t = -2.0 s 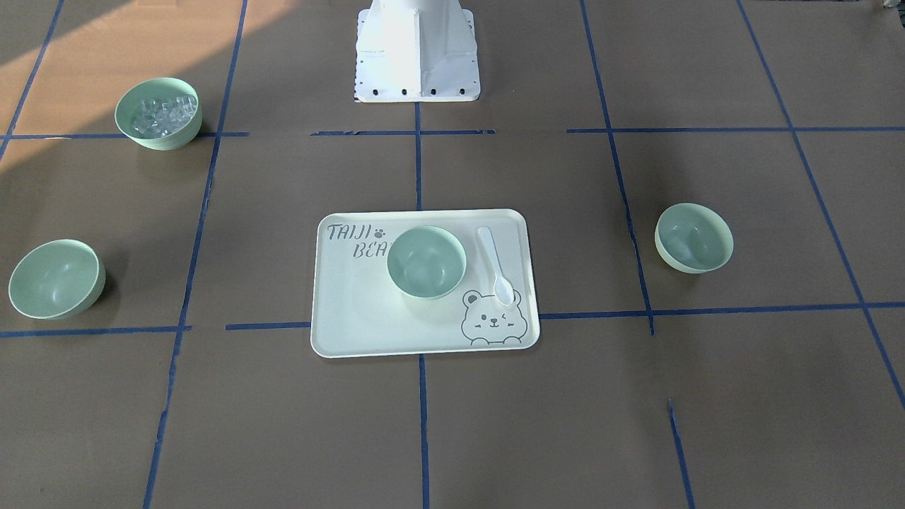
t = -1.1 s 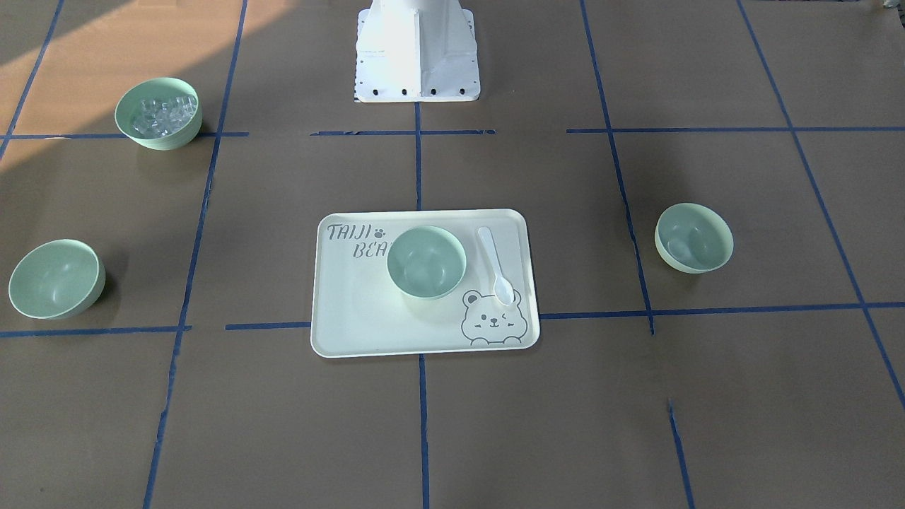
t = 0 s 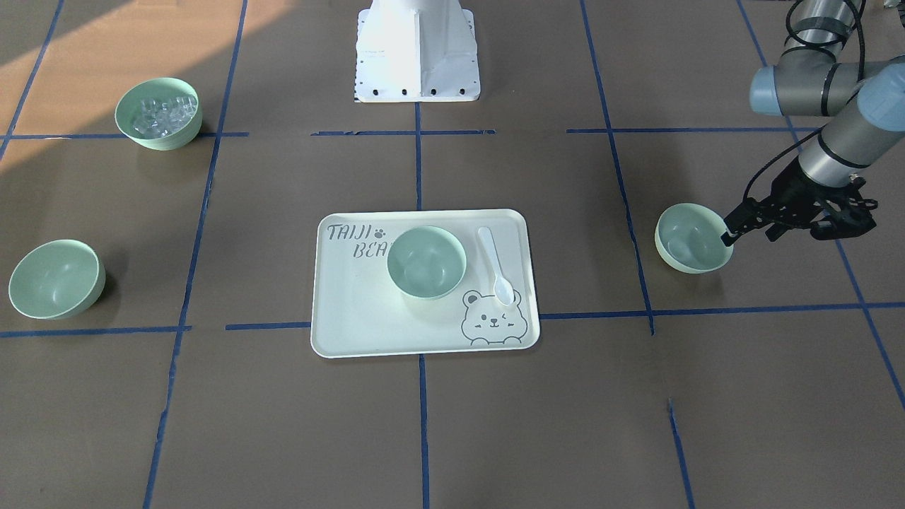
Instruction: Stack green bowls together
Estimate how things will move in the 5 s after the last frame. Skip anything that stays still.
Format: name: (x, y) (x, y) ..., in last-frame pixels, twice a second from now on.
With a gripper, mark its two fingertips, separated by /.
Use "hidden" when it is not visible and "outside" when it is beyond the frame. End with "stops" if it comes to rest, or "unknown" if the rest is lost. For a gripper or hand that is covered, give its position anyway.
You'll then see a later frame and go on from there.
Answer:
empty green bowl: (694, 238) (694, 238) (691, 237) (681, 234) (671, 231) (659, 231) (643, 236) (598, 238) (547, 239) (498, 241) (449, 242)
robot's left gripper: (766, 239)/(725, 243) (745, 241)/(706, 245) (732, 246)/(708, 249) (715, 242)/(713, 242) (709, 225)/(706, 225) (681, 231)/(678, 232) (667, 234)/(665, 235) (640, 237)/(638, 238) (555, 228)/(552, 229) (484, 231)/(482, 232) (460, 238)/(457, 238)
robot's right gripper: outside outside outside outside outside (21, 272)/outside (46, 275)/outside (41, 280)/(30, 281) (46, 278)/(44, 278) stops

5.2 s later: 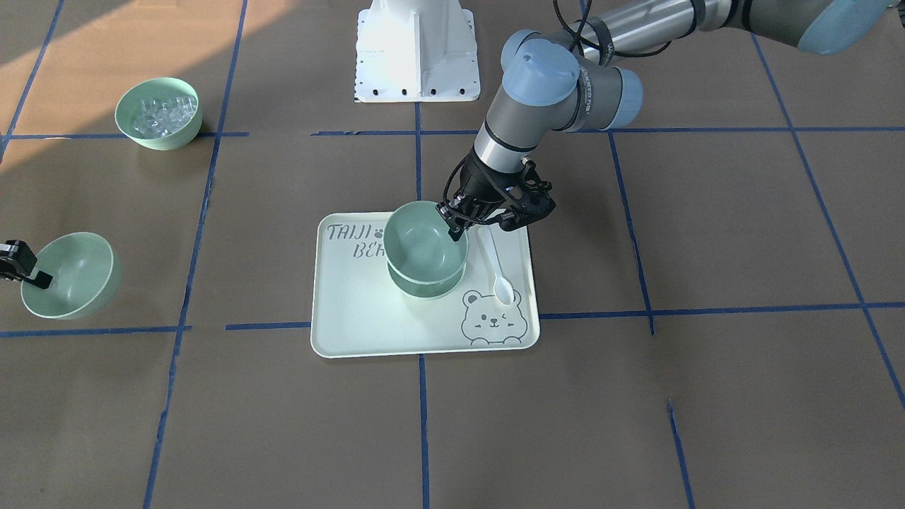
empty green bowl: (71, 276) (73, 275) (100, 275) (184, 276) (282, 267) (388, 251) (434, 241) (432, 245) (429, 250) stops
robot's left gripper: (455, 236)/(453, 237) (459, 230)/(439, 236) (486, 229)/(444, 240) (547, 243)/(500, 253) (656, 262)/(604, 269) (763, 274)/(707, 277) (809, 276)/(750, 278) (811, 276)/(752, 279) (811, 277)/(752, 279) (814, 277)/(755, 279) (853, 267)/(792, 265)
robot's right gripper: (48, 283)/(46, 283) (48, 284)/(46, 284) (60, 283)/(58, 284) (145, 286)/(143, 287) (269, 283)/(267, 283) (372, 263)/(370, 263) (399, 251)/(397, 251) (399, 248)/(396, 248) (409, 251)/(375, 253) (387, 259)/(333, 263) (265, 262)/(209, 270)

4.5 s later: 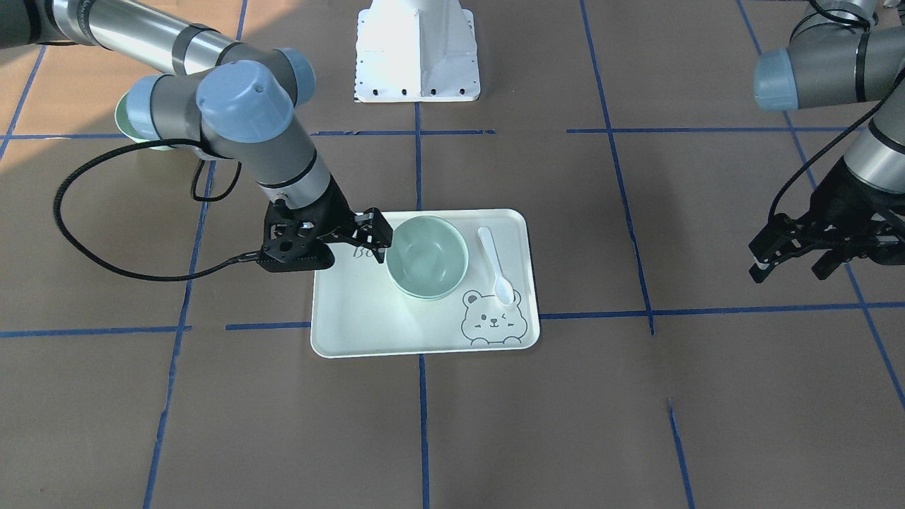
robot's left gripper: (815, 276)/(756, 278) (858, 266)/(797, 264) outside/(870, 235) outside outside outside outside stops
robot's right gripper: (381, 260)/(327, 263) (257, 262)/(200, 270) (92, 251)/(31, 266) outside outside outside outside outside stops

